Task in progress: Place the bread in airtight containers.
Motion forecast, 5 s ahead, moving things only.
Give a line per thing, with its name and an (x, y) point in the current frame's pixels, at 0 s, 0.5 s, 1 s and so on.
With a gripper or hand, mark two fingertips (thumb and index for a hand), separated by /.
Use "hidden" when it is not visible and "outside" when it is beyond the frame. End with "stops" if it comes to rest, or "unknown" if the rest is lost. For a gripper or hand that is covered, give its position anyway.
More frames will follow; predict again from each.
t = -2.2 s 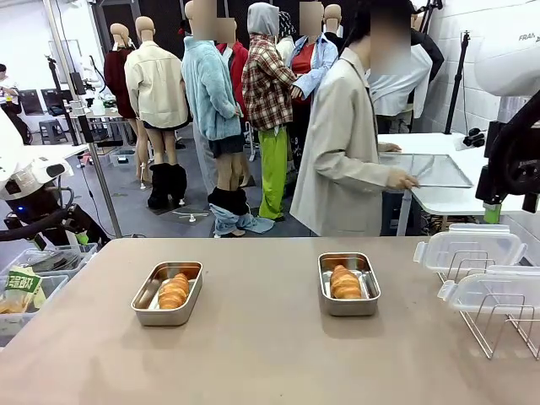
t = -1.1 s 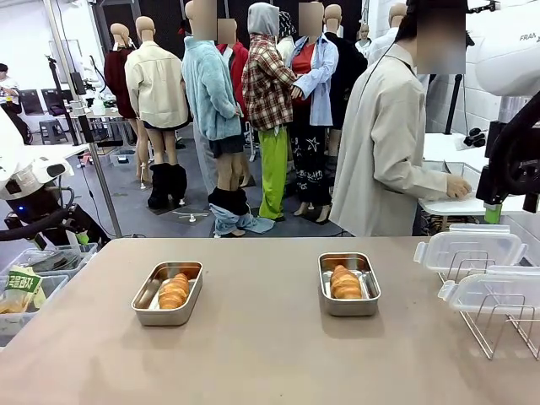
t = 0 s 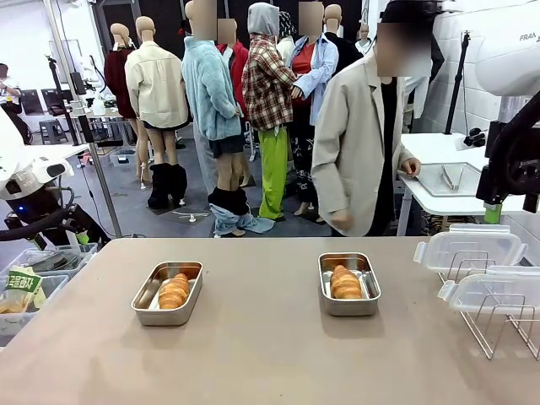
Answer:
hand on the left: (350, 224)/(345, 230) (321, 229)/(316, 235) (292, 233)/(287, 240) (262, 238)/(258, 246) outside outside outside outside outside outside outside
robot's right gripper: (530, 212)/(492, 222) (530, 212)/(492, 222) (530, 212)/(492, 222) (530, 212)/(492, 222) (529, 212)/(493, 222) (524, 211)/(502, 226) (524, 211)/(502, 226) (512, 226)/(521, 248) (502, 245)/(522, 273) (491, 258)/(510, 286) (489, 271)/(502, 297)

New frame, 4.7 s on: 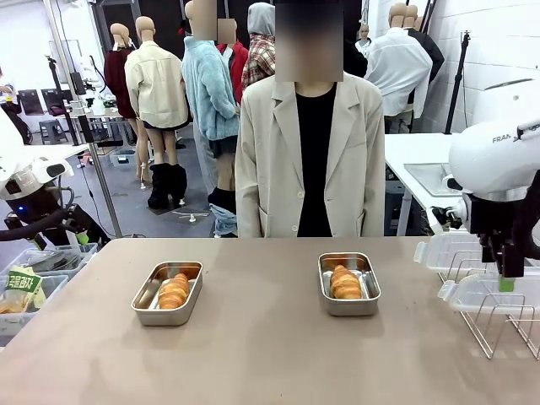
clear plastic lid: (499, 291) (501, 291) (498, 292) (497, 290) (496, 274) (492, 241) (447, 182) (352, 144) (354, 143) (360, 158) (360, 157)
hand on the right: outside outside outside outside outside outside outside outside (370, 217)/(375, 227) (362, 181)/(354, 186) (364, 175)/(356, 173)
robot's right gripper: (490, 263)/(506, 291) (490, 274)/(502, 297) (493, 283)/(498, 292) (495, 283)/(496, 285) (500, 268)/(501, 270) (497, 227)/(498, 229) (425, 164)/(424, 165) (349, 134)/(346, 135) (349, 133)/(347, 133) (354, 148)/(352, 149) (354, 148)/(352, 149)

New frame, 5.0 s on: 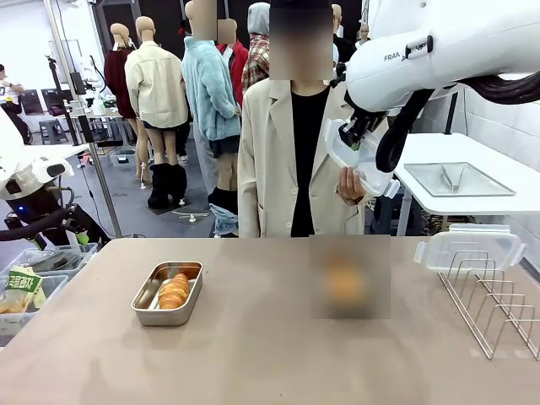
clear plastic lid: (360, 157) (363, 159) (366, 161) (369, 164) (354, 176) (343, 187) (337, 198) (330, 200) (321, 200) (322, 199) (317, 213)
hand on the left: outside outside outside outside outside outside outside outside (290, 191)/(287, 199) (294, 192)/(293, 201) (289, 208)/(289, 219)
hand on the right: (364, 175)/(356, 173) (365, 175)/(358, 173) (366, 175)/(361, 174) (367, 175)/(363, 174) (364, 182)/(358, 185) (358, 188)/(353, 196) (347, 192)/(348, 205) (342, 193)/(345, 206) (342, 195)/(348, 210) (350, 192)/(344, 203) (345, 208)/(339, 221)
robot's right gripper: (354, 148)/(352, 149) (355, 148)/(353, 149) (357, 145)/(354, 147) (416, 135)/(404, 146) (451, 145)/(457, 160) (462, 177)/(478, 190) (471, 194)/(487, 209) stops

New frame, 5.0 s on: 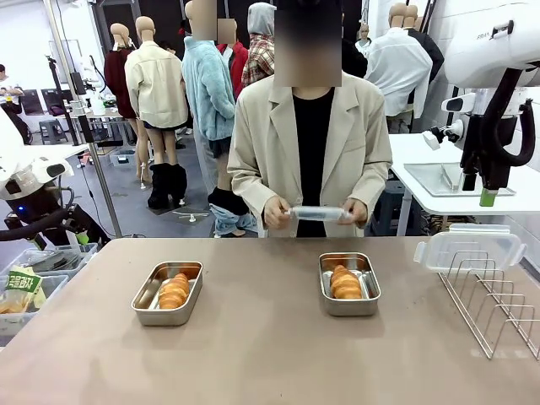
clear plastic lid: (317, 213) (338, 242) (347, 271) stops
hand on the left: (289, 208)/(289, 219) (306, 238)/(300, 249) (322, 265)/(307, 278) (325, 272)/(314, 287) (326, 276)/(315, 295) (326, 277)/(318, 298) (355, 290)/(349, 309) (359, 286)/(358, 304) (315, 253)/(315, 266) (259, 220)/(251, 230) outside
hand on the right: (345, 208)/(339, 221) (364, 236)/(373, 245) (369, 263)/(384, 273) (369, 270)/(389, 287) (371, 272)/(387, 293) (369, 271)/(386, 291) (346, 256)/(353, 266) (339, 250)/(343, 258) (347, 236)/(352, 246) (359, 221)/(365, 230) outside

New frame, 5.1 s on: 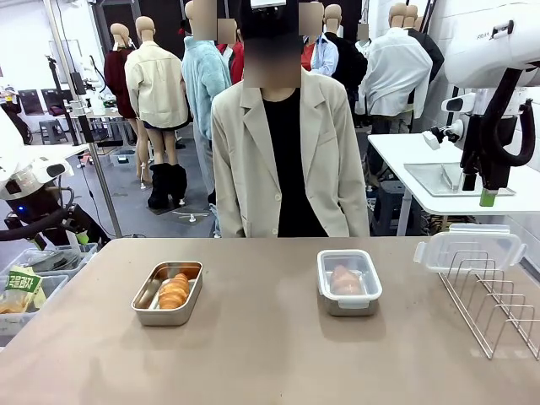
clear plastic lid: (471, 251) (471, 251) (471, 251) (471, 251) (471, 251) (471, 251) (471, 250) (469, 247) (468, 242) (467, 237) (454, 213)
robot's right gripper: (469, 191)/(485, 206) (469, 191)/(485, 206) (463, 199)/(477, 218) (463, 218)/(479, 235) (459, 222)/(475, 240) (457, 225)/(474, 243) (458, 231)/(469, 243) (460, 235)/(463, 240) (459, 234)/(463, 239) (459, 234)/(463, 239) (455, 196)/(459, 202)

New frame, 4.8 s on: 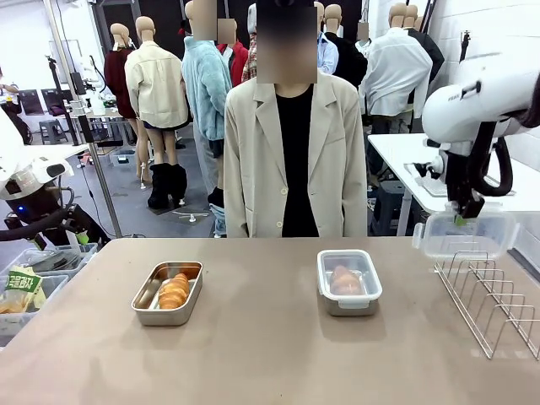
clear plastic lid: (466, 234) (435, 183) (364, 172) (355, 171) (352, 170) (345, 182) (326, 184) (299, 183) (272, 191) (251, 197) (246, 193)
hand on the left: outside outside outside outside outside outside outside (246, 227)/(240, 236) (239, 205)/(235, 214) (234, 187)/(231, 197) (224, 188)/(224, 198)
hand on the right: outside outside outside (364, 178)/(371, 183) (364, 177)/(371, 182) (360, 181)/(366, 186) (345, 181)/(348, 188) (320, 182)/(319, 191) (290, 187)/(286, 198) (267, 192)/(261, 205) (269, 188)/(261, 202)
robot's right gripper: (458, 218)/(461, 223) (427, 173)/(432, 179) (362, 162)/(364, 169) (347, 162)/(347, 169) (347, 162)/(348, 169) (355, 159)/(356, 169) (413, 155)/(424, 175) (466, 176)/(486, 192) (464, 183)/(483, 198) stops

